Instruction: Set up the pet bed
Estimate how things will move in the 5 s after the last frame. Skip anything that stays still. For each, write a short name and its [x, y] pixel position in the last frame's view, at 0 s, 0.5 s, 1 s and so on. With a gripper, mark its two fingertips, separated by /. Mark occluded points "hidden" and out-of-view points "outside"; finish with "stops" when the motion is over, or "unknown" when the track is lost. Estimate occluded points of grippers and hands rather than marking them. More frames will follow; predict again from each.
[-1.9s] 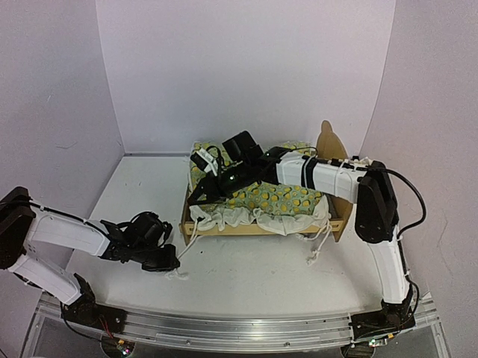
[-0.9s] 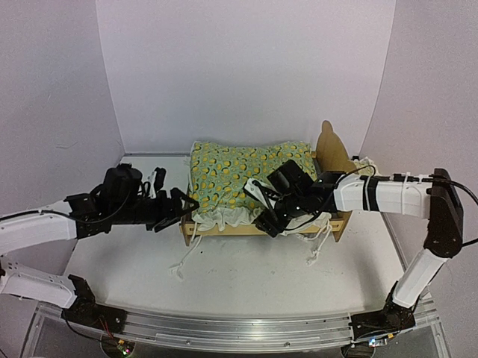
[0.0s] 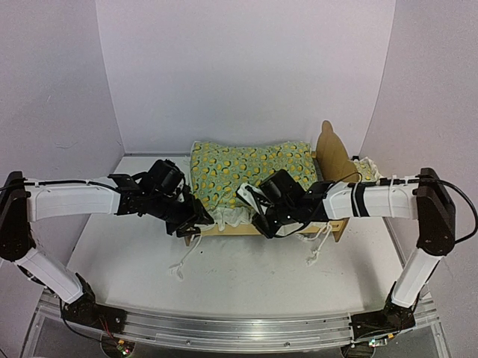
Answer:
robot's left gripper: [201, 231]/[213, 222] [192, 223]/[193, 223] [188, 229]/[188, 229] [187, 233]/[187, 233] [185, 235]/[185, 235] [183, 233]/[184, 232] [179, 216]/[180, 216] [182, 237]/[183, 237] [179, 216]/[181, 216] [180, 212]/[183, 212] [156, 216]/[179, 213]
robot's right gripper: [255, 223]/[259, 218] [272, 237]/[274, 236] [315, 201]/[339, 194] [325, 213]/[334, 209] [346, 210]/[346, 210] [341, 202]/[342, 202] [348, 203]/[348, 203] [334, 208]/[346, 201] [272, 202]/[290, 183] [202, 252]/[212, 236] [203, 248]/[213, 242]

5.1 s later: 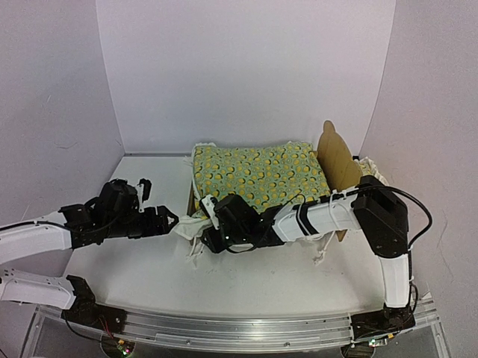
robot's left gripper: [157, 225]/[178, 220] [168, 245]/[184, 240] [187, 238]/[196, 237] [199, 240]/[212, 240] [202, 244]/[204, 244] [187, 211]/[187, 211] [179, 207]/[179, 207] [180, 208]/[180, 208] [186, 225]/[187, 225] [192, 248]/[193, 248] [186, 248]/[198, 246]
robot's right gripper: [203, 239]/[213, 234] [205, 227]/[217, 221] [197, 243]/[208, 239] [220, 237]/[230, 234] [221, 237]/[231, 233] [204, 244]/[212, 230] [190, 240]/[198, 224] [194, 240]/[198, 234] [213, 249]/[214, 249] [206, 234]/[207, 234] [202, 228]/[203, 228]

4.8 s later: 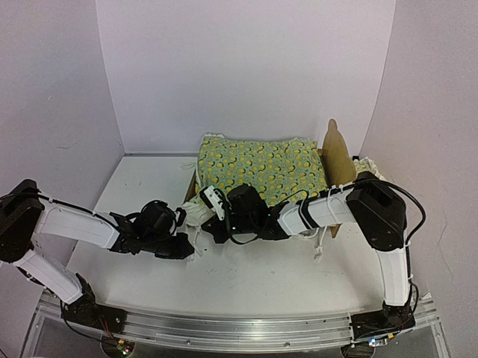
robot's left gripper: [191, 251]/[194, 251] [181, 239]/[185, 237] [190, 234]/[192, 232] [192, 226]/[196, 222] [194, 227]/[196, 225] [197, 226]/[201, 223] [192, 228]/[197, 224] [198, 225]/[201, 221] [200, 223]/[200, 223] [192, 225]/[192, 225] [190, 225]/[190, 225]
robot's right gripper: [203, 227]/[203, 227] [201, 230]/[201, 230] [200, 231]/[201, 231] [201, 233]/[202, 233] [201, 233]/[201, 233] [200, 233]/[200, 232] [205, 238]/[205, 238] [204, 239]/[204, 238] [205, 237]/[205, 237] [197, 221]/[197, 220] [194, 224]/[194, 224]

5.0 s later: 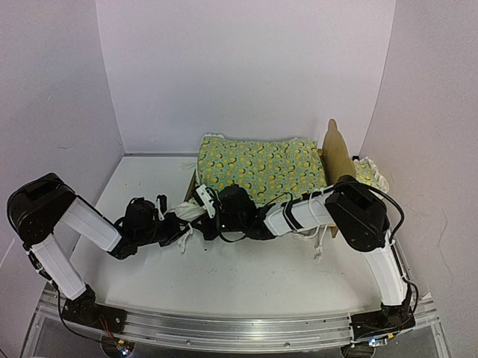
robot's left gripper: [190, 225]/[191, 225] [190, 226]/[190, 226] [189, 227]/[190, 227] [188, 229]/[189, 228] [184, 233]/[188, 230] [170, 228]/[175, 222] [176, 234]/[180, 225] [181, 234]/[182, 228] [184, 227]/[184, 227] stops
robot's right gripper: [193, 224]/[194, 224] [193, 223]/[193, 223] [191, 227]/[192, 227] [191, 230]/[191, 230] [184, 229]/[184, 229] [184, 228]/[185, 228] [185, 229]/[185, 229] [186, 230]/[186, 230] [186, 230]/[187, 230] [194, 229]/[201, 225] [186, 233]/[200, 233]

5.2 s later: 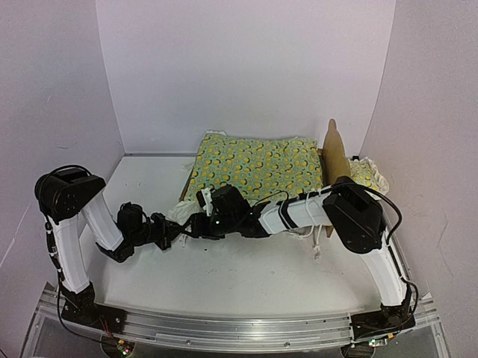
robot's left gripper: [186, 226]/[186, 226] [186, 226]/[186, 225] [185, 226]/[185, 225] [182, 224]/[182, 224] [182, 224]/[182, 223] [182, 224]/[182, 223] [180, 222]/[180, 221] [170, 215]/[170, 215] [167, 209]/[167, 209] [165, 187]/[165, 186] [164, 181]/[164, 181]
robot's right gripper: [183, 230]/[195, 232] [181, 231]/[192, 234] [182, 242]/[190, 243] [179, 241]/[187, 241] [178, 240]/[185, 238] [183, 242]/[183, 242] [200, 244]/[200, 244] [204, 243]/[204, 243] [206, 234]/[206, 234] [210, 237]/[210, 237] [210, 238]/[210, 238]

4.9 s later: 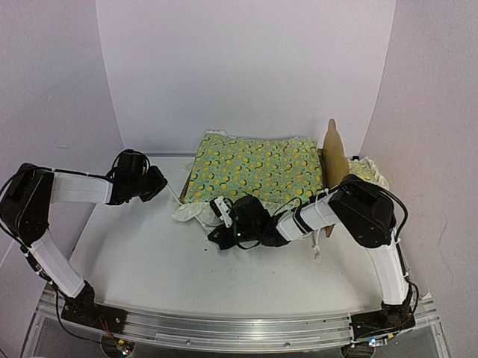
wooden pet bed frame: [271, 181] [271, 181] [271, 182] [267, 191] [263, 199] [260, 205] [259, 206] [257, 205] [250, 199] [244, 189] [243, 187]
lemon-print mattress with white ruffle and ties: [255, 182] [255, 182] [255, 183] [254, 196] [254, 208] [253, 217] [252, 218] [251, 216] [248, 209] [248, 195] [249, 193]
robot's left gripper: [164, 181]/[165, 181] [142, 195]/[161, 182] [174, 161]/[190, 152] [181, 176]/[196, 168] [168, 161]/[184, 153] [164, 167]/[182, 159] [185, 186]/[199, 176] [203, 190]/[210, 178] [194, 204]/[201, 191] [209, 233]/[219, 222] [162, 168]/[180, 158]
robot's right gripper: [210, 238]/[210, 238] [221, 250]/[236, 239] [318, 131]/[347, 130] [333, 147]/[346, 146] [330, 143]/[332, 142] [293, 125]/[303, 117] [335, 118]/[363, 117] [320, 212]/[339, 224] [302, 196]/[314, 209] [272, 152]/[284, 159] [328, 142]/[353, 146]

